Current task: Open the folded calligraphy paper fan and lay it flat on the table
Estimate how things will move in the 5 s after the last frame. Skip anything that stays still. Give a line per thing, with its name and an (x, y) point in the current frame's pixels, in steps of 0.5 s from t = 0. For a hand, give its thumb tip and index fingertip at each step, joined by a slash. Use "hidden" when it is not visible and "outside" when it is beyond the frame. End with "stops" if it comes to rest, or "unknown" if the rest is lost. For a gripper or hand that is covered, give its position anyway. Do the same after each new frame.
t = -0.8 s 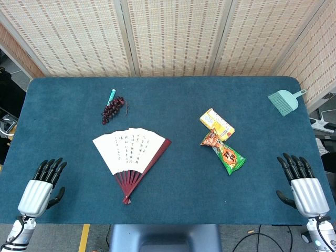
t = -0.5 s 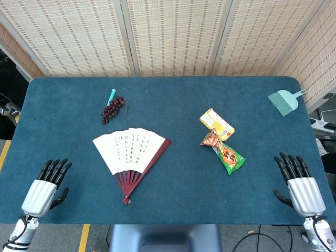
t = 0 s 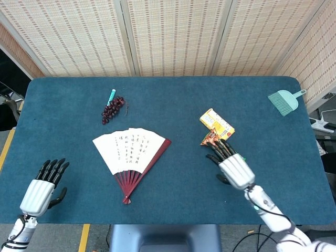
calligraphy paper fan with red ribs: (131, 156) (131, 156) (131, 156) (131, 156) (129, 154) (127, 149) (132, 150) (122, 148) (110, 147) (107, 149) (107, 149)
left robot hand: (66, 188)/(69, 163) (64, 187)/(66, 162) (61, 186)/(63, 160) (59, 184)/(61, 159) (58, 183)/(59, 158) (62, 183)/(64, 158) (73, 182)/(77, 161) (85, 176)/(85, 154) (97, 171)/(91, 147) (105, 172)/(95, 153) (101, 165)/(93, 143)
right robot hand: (217, 175)/(206, 155) (166, 164)/(161, 158) (154, 164)/(149, 156) (148, 164)/(143, 155) (144, 162)/(141, 153) (138, 156)/(134, 148) (141, 143)/(137, 132) (133, 135)/(129, 123) (123, 131)/(121, 119) (121, 134)/(119, 122) (121, 134)/(119, 122)

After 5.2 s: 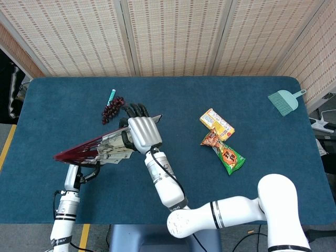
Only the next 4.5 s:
calligraphy paper fan with red ribs: (109, 147) (124, 121) (128, 123) (121, 139) (129, 151) (139, 158) (138, 166) (136, 169) stops
left robot hand: (99, 162)/(90, 145) (83, 157)/(85, 145) (75, 147)/(76, 140) (71, 149)/(72, 141) (79, 165)/(70, 134) (86, 174)/(83, 144) (81, 177)/(87, 153) (78, 179)/(84, 154) (73, 180)/(78, 154) (66, 181)/(69, 154)
right robot hand: (123, 132)/(122, 120) (148, 128)/(145, 113) (160, 140)/(156, 126) (177, 150)/(172, 138) (181, 167)/(175, 156) (191, 181)/(181, 166) (202, 191)/(188, 171) (223, 195)/(209, 167) (240, 198)/(230, 165) (250, 200)/(243, 166)

